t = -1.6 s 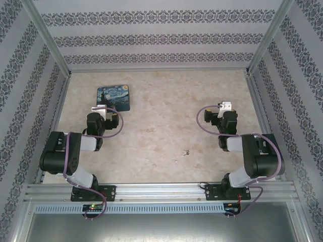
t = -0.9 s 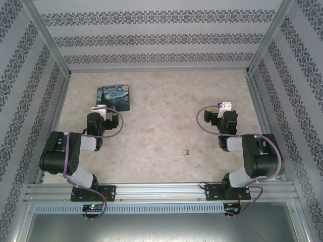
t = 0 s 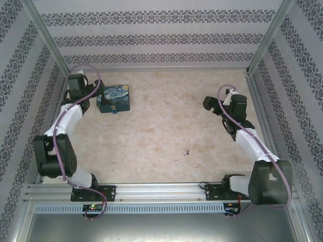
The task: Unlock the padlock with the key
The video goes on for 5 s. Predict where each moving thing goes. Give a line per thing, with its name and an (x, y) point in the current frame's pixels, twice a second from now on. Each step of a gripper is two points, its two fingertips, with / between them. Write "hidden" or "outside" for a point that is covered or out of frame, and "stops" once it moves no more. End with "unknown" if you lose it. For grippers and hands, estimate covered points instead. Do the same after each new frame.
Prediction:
blue Starry Night tin box: (114, 99) (129, 107) (144, 116) (159, 124) (159, 124) (157, 122) stops
small blue padlock: (114, 110) (127, 118) (139, 127) (151, 135) (151, 135) (156, 135) stops
robot's left gripper: (83, 91)/(99, 84) (92, 93)/(105, 86) (127, 100)/(139, 96) (129, 114)/(142, 108) (139, 103)/(152, 99) (142, 118)/(154, 114) (138, 118)/(152, 113) (130, 111)/(145, 106) (127, 114)/(142, 109) (127, 117)/(142, 112) (128, 117)/(142, 112)
robot's right gripper: (207, 99)/(222, 104) (194, 107)/(206, 113) (188, 105)/(197, 114) (175, 120)/(184, 126) (172, 129)/(178, 132) (171, 115)/(175, 118) (173, 109)/(179, 114) (181, 125)/(189, 128) (182, 149)/(191, 149) (184, 151)/(192, 151) (184, 151)/(191, 151)

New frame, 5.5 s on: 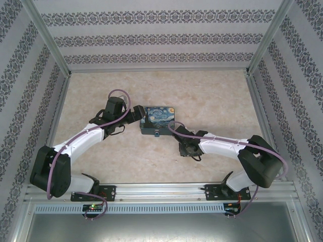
robot's left gripper: (128, 117)/(143, 112) (129, 117)/(143, 111) (132, 113)/(146, 106) (146, 113)/(154, 106) (155, 114)/(159, 111) (159, 118)/(162, 115) (159, 117)/(161, 115) (160, 116)/(162, 114) (161, 116)/(163, 115) (162, 116)/(163, 116) (164, 112)/(164, 112)
robot's right gripper: (184, 151)/(190, 151) (186, 151)/(186, 151) (184, 146)/(184, 146) (170, 126)/(170, 126) (164, 121)/(164, 121) (164, 120)/(164, 120) (164, 120)/(164, 120) (164, 121)/(164, 121) (163, 121)/(163, 121) (164, 122)/(165, 122) (168, 111)/(177, 116)

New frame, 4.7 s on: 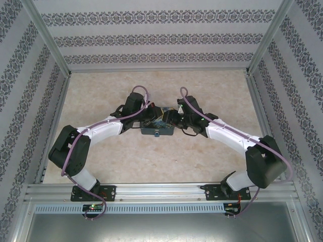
robot's left gripper: (163, 114)/(164, 113) (164, 110)/(165, 110) (163, 108)/(163, 108) (162, 107)/(162, 107) (163, 108)/(163, 108) (164, 103)/(165, 103) (160, 102)/(160, 102) stops
robot's right gripper: (164, 118)/(170, 121) (171, 103)/(179, 110) (179, 89)/(184, 100) (177, 85)/(182, 96) (178, 99)/(185, 108) (180, 96)/(187, 105) (171, 97)/(172, 101) (165, 103)/(166, 105) (164, 102)/(165, 105) (161, 104)/(161, 106) (160, 105)/(161, 106)

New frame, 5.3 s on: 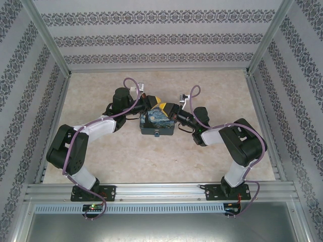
small metal keys on a ring: (161, 103) (161, 103) (161, 104) (161, 104) (160, 104) (159, 104) (157, 105) (154, 107) hidden hidden hidden
robot's left gripper: (160, 101)/(160, 101) (160, 101)/(160, 101) (159, 102)/(159, 102) (159, 102)/(159, 102) (159, 102)/(159, 102) (158, 102)/(158, 102) (157, 103)/(159, 101) (144, 114)/(151, 110) (144, 141)/(154, 140) (148, 137)/(157, 139) (153, 133)/(161, 135)
robot's right gripper: (160, 105)/(160, 106) (161, 105)/(161, 106) (161, 105)/(161, 106) (161, 106)/(161, 107) (161, 106)/(161, 106) (161, 106)/(161, 106) (161, 106)/(161, 106) (167, 107)/(167, 107) (166, 108)/(166, 108) stops

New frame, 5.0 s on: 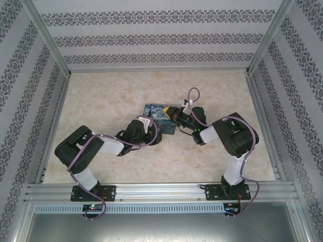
blue Starry Night tin box: (160, 119) (163, 116) (163, 115) (163, 115) (163, 114) (163, 114) (163, 114) (164, 114) stops
robot's left gripper: (153, 133)/(161, 135) (158, 130)/(166, 132) (158, 129)/(167, 132) (166, 131)/(173, 133) (161, 132)/(169, 132) (156, 129)/(165, 132) (155, 129)/(164, 132) (159, 125)/(167, 128) (162, 125)/(169, 126) stops

